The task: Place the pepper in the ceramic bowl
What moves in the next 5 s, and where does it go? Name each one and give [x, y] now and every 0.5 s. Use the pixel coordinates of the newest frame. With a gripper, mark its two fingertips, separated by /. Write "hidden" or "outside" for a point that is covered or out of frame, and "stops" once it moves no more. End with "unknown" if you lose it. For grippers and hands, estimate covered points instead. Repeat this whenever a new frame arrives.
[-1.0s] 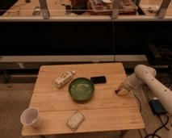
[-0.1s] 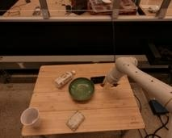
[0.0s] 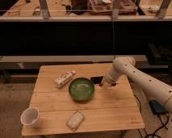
robot's right gripper: [102, 85]/[102, 81] [93, 85]/[93, 81] [88, 85]/[88, 81] [86, 85]/[86, 81] [86, 85]/[85, 81] [85, 85]/[85, 81] stops

